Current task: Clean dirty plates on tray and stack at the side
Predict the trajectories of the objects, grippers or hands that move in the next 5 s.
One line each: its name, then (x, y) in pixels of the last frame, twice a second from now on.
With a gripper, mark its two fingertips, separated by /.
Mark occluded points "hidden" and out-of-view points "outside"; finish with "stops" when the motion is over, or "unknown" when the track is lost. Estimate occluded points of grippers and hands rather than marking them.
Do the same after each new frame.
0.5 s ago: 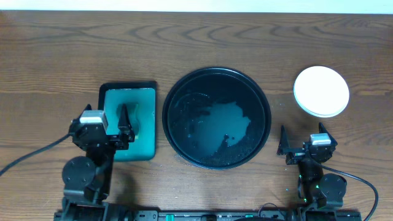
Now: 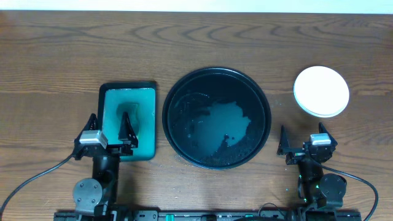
robot's left gripper: (97, 114)/(125, 113) (95, 119)/(122, 116) (104, 128)/(128, 123) (109, 127)/(132, 124) (110, 127)/(133, 124) (112, 125)/(139, 127) stops

